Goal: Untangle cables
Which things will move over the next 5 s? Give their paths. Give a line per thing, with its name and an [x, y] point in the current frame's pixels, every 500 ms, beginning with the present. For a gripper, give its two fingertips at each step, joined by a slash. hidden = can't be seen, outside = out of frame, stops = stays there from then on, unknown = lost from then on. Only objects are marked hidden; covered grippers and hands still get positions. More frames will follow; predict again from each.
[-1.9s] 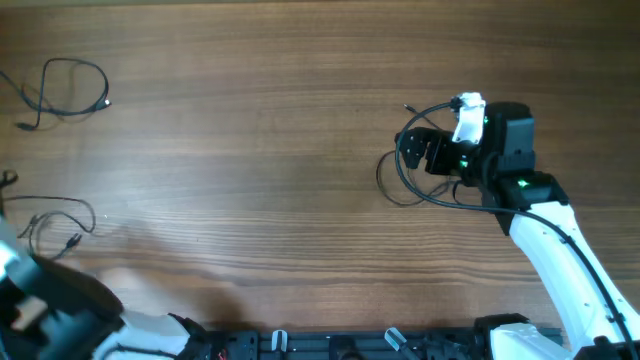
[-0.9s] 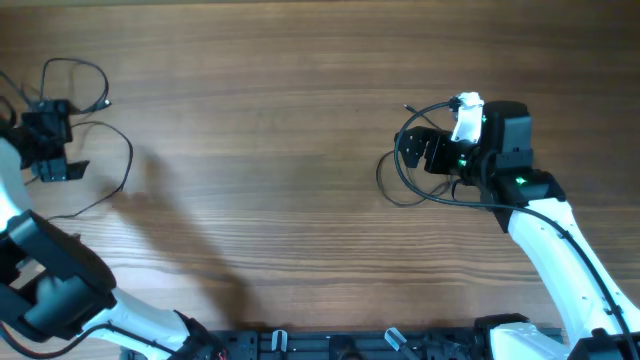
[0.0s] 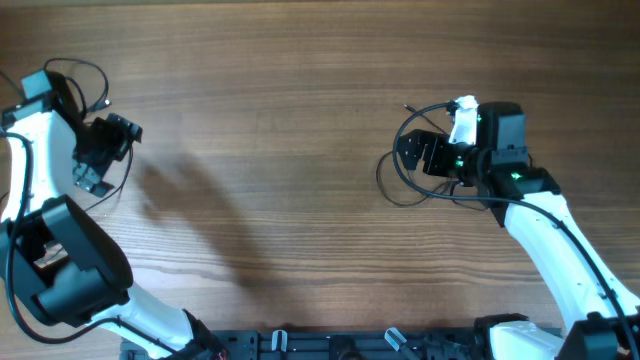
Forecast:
thin black USB cable: [66, 188] [67, 191] [68, 197] [66, 209] stops
black cable with silver plug: [445, 166] [445, 166] [445, 166] [445, 166] [445, 166] [445, 166] [445, 166] [435, 168] [425, 170] stops
robot's left gripper: [117, 185]/[141, 144] [104, 214]/[99, 174] [92, 224]/[92, 224] [70, 231]/[64, 184] [251, 128]/[282, 99] [337, 159]/[383, 153] [285, 131]/[330, 116] [243, 147]/[284, 124] [254, 155]/[293, 130] [268, 160]/[310, 140] [237, 165]/[278, 141]
robot's right gripper: [397, 142]/[435, 148] [396, 148]/[434, 155] [392, 151]/[429, 158] [392, 147]/[429, 154] [460, 117]/[496, 139] [453, 146]/[493, 168] [382, 164]/[410, 171] [338, 180]/[338, 180] [335, 166]/[366, 171] [374, 157]/[392, 165] [339, 170]/[378, 174]

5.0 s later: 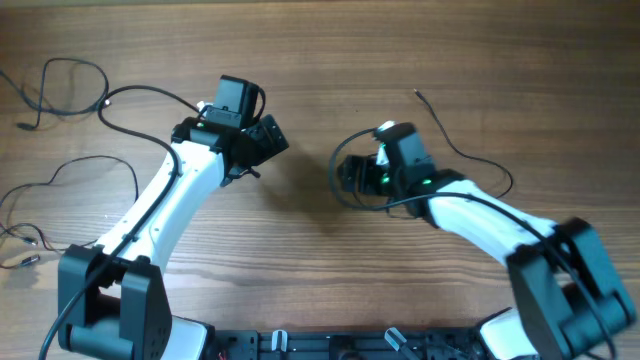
black cable with silver plug: [425, 170] [408, 173] [395, 175] [395, 175] [395, 175] [395, 175] [395, 175] [395, 175] [395, 177] [368, 174] [308, 130]
robot's left gripper: [237, 165]/[278, 141] [236, 162]/[276, 137] [238, 165]/[278, 139] [281, 164]/[322, 146] [307, 205]/[351, 190] [310, 219]/[350, 199] [313, 219]/[353, 198] [313, 218]/[351, 196] [312, 218]/[346, 202] [301, 203]/[302, 203] [229, 139]/[229, 139]
robot's right gripper: [339, 170]/[378, 174] [354, 174]/[379, 178] [287, 208]/[321, 198] [388, 122]/[427, 127] [403, 138]/[445, 147] [405, 144]/[447, 154] stops

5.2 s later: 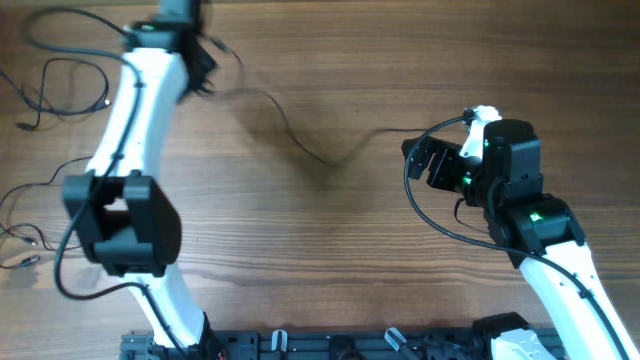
black cable with silver plug: [276, 102] [190, 70] [161, 54] [143, 45] [167, 63] [181, 87] [177, 91] stops
robot's left gripper: [185, 80]/[186, 80] [73, 26]/[73, 26] outside outside [118, 23]/[118, 23] [144, 99]/[154, 86] [127, 101]/[163, 69] [101, 64]/[150, 29] [85, 132]/[145, 106] [131, 244]/[182, 217] [136, 282]/[188, 260]

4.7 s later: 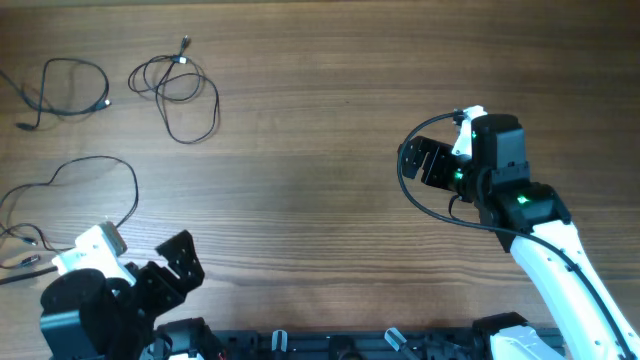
robot's left gripper: [138, 261]/[188, 232] [133, 302]/[187, 287] [150, 215]/[198, 205] [162, 189]/[208, 185] [173, 186]/[221, 188] [193, 189]/[240, 195] stops
robot's right gripper: [400, 148]/[442, 160] [400, 148]/[442, 160] [401, 148]/[442, 160] [401, 148]/[442, 160] [401, 148]/[442, 160] [401, 148]/[442, 160] [401, 148]/[442, 160] [401, 148]/[442, 160] [431, 141]/[478, 151] [465, 177]/[521, 178] [500, 174]/[558, 182]

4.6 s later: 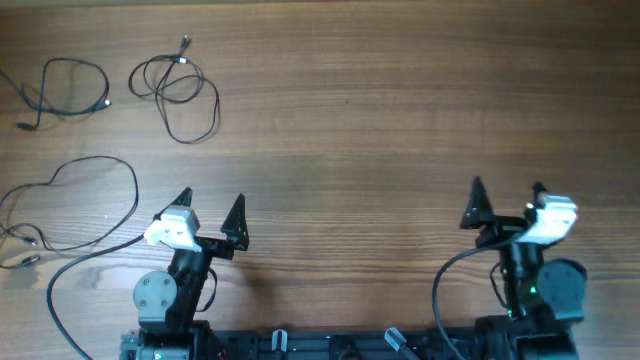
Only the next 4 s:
robot's right gripper: [476, 178]/[532, 182] [496, 175]/[552, 183] [487, 179]/[542, 187] [482, 181]/[539, 184] stops

